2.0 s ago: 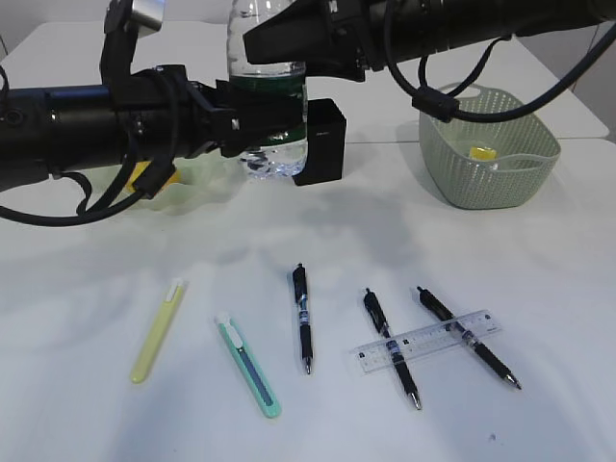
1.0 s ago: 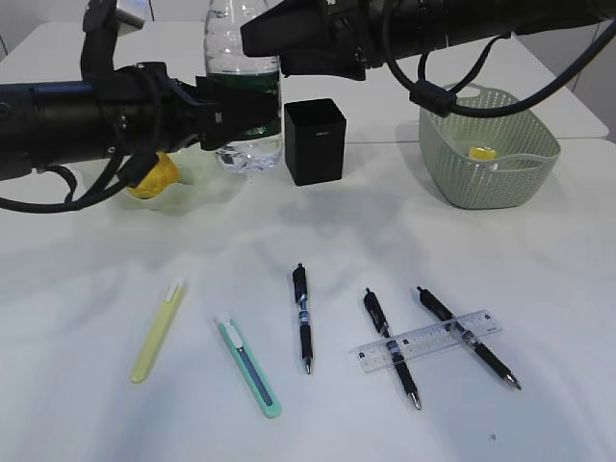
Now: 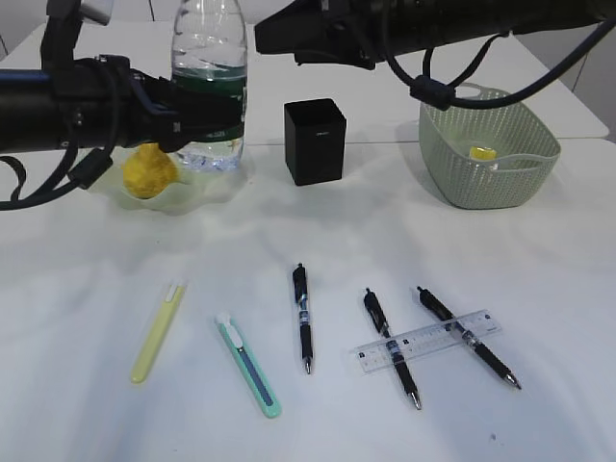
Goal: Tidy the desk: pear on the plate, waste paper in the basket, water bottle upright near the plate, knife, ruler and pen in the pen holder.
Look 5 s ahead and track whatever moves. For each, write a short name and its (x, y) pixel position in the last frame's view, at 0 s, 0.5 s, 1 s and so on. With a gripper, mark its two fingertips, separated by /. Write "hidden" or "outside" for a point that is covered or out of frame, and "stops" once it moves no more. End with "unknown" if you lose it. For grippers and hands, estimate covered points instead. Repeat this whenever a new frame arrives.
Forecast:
clear water bottle with green label: (210, 76) (207, 78) (205, 80) (202, 82) (200, 83) (198, 85) (196, 87) (192, 89) (188, 91) (185, 93) (181, 95)
robot's left gripper: (216, 104)/(236, 111) (209, 107)/(229, 115) (206, 109)/(227, 118) (207, 112)/(227, 121) (201, 116)/(222, 125) (201, 116)/(221, 126) (198, 117)/(219, 127) (191, 119)/(213, 129) (185, 121)/(208, 131) (178, 123)/(202, 133) (178, 123)/(202, 133)
robot's right gripper: (258, 44)/(290, 54) (278, 73)/(309, 71) (332, 69)/(363, 65) (352, 82)/(385, 77) (367, 104)/(403, 105) (404, 104)/(442, 114) (444, 131)/(488, 135) (469, 140)/(515, 137) (474, 159)/(519, 153) (481, 146)/(528, 139) (485, 158)/(533, 150)

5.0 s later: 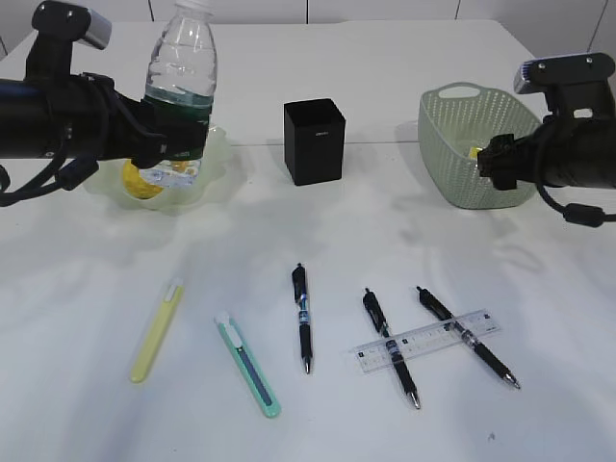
clear water bottle with green label: (181, 95) (174, 95) (166, 85) (141, 65) (103, 46) (92, 54) (92, 73) (112, 101) (123, 127) (128, 145) (134, 163)
robot's left gripper: (178, 123)/(202, 133) (175, 124)/(199, 134) (174, 121)/(197, 135) (143, 97)/(167, 107) (105, 71)/(126, 80) (100, 79)/(117, 93) (99, 99)/(116, 115) (123, 131)/(135, 145) (135, 156)/(146, 168) (138, 166)/(149, 180) (145, 187)/(155, 201)
robot's right gripper: (485, 161)/(533, 152) (497, 144)/(548, 131) (497, 144)/(548, 131) (497, 143)/(548, 130) (497, 143)/(548, 130) (497, 143)/(548, 130) (509, 143)/(560, 131) (512, 143)/(563, 130) (512, 142)/(563, 127) (513, 134)/(564, 118) (513, 135)/(564, 118)

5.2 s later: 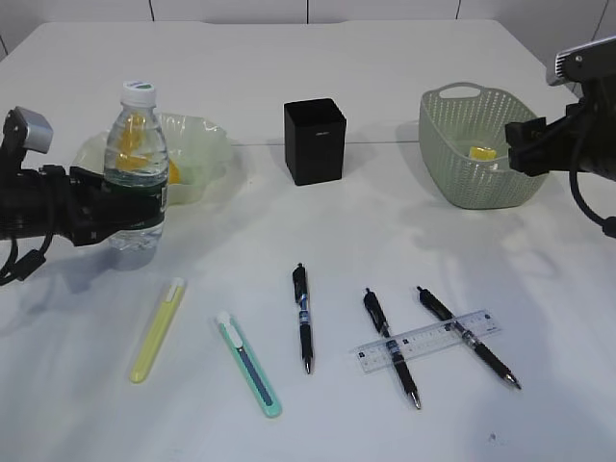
clear water bottle with green label: (136, 170) (148, 169) (164, 175) (170, 187) (170, 196) (170, 195) (166, 191) (173, 191) stops
robot's left gripper: (146, 193)/(157, 206) (153, 183)/(166, 195) (177, 197)/(191, 210) (177, 206)/(192, 218) (178, 214)/(192, 225) (178, 214)/(193, 225) (176, 211)/(191, 221) (183, 210)/(198, 219) stops
robot's right gripper: (513, 133)/(564, 117) (513, 124)/(565, 106) (514, 118)/(566, 98) (515, 109)/(568, 89) (515, 108)/(568, 88) (515, 108)/(568, 86) (515, 108)/(568, 86) (515, 107)/(568, 86) (515, 107)/(568, 86) (516, 106)/(569, 84) (517, 101)/(570, 79)

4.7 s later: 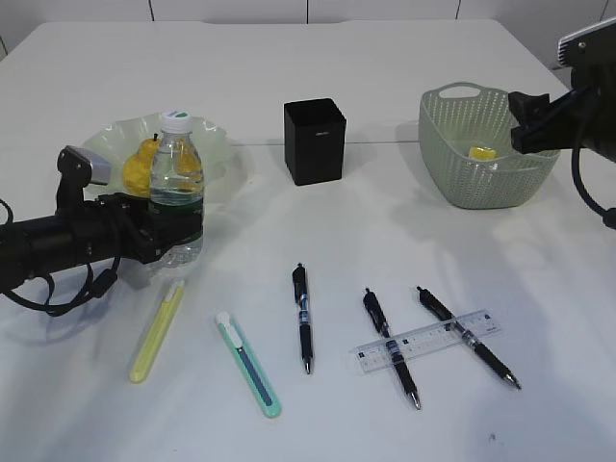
robot's left gripper: (184, 210)/(201, 221) (183, 210)/(202, 221) (184, 211)/(203, 224) (185, 208)/(205, 221) (185, 208)/(205, 222) (179, 208)/(202, 223) (178, 191)/(201, 207) (175, 174)/(198, 192) (176, 175)/(199, 194) (175, 177)/(198, 195) (164, 158)/(190, 177)

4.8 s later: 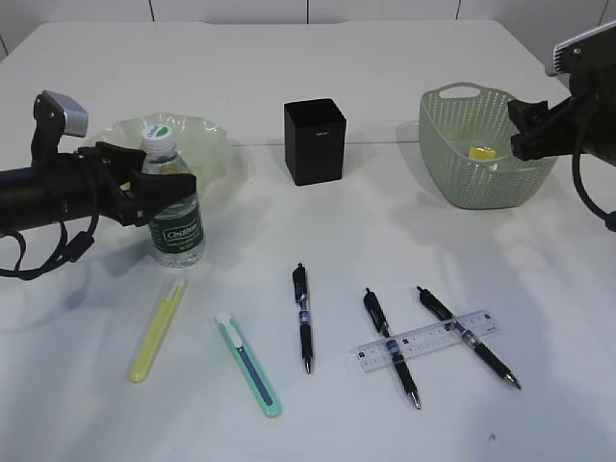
robot's left gripper: (171, 167)/(195, 186) (155, 147)/(182, 167) (137, 120)/(168, 139) (123, 105)/(157, 121) (112, 79)/(148, 93) (65, 49)/(109, 62) (13, 46)/(64, 53) outside/(29, 70) outside outside outside
robot's right gripper: (516, 109)/(568, 86) (526, 108)/(579, 84) (539, 97)/(595, 72) (548, 114)/(603, 89) (552, 123)/(608, 97) (557, 124)/(614, 97) (540, 135)/(597, 105) (506, 175)/(558, 140) (478, 186)/(528, 148) (478, 185)/(527, 147) (477, 179)/(526, 140)

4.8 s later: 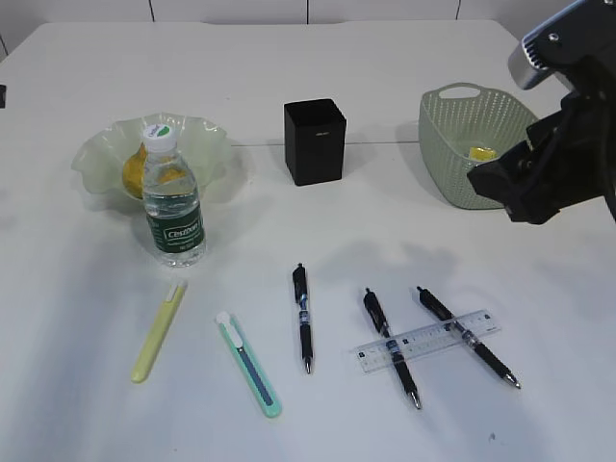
robot's left gripper: outside outside outside outside outside outside outside outside outside/(8, 98) outside outside
robot's right gripper: (477, 181)/(526, 142) (461, 187)/(510, 150) (454, 215)/(504, 185) (442, 214)/(495, 194) (458, 278)/(507, 251) (461, 280)/(518, 269) (466, 281)/(523, 268) (471, 282)/(528, 267) stops

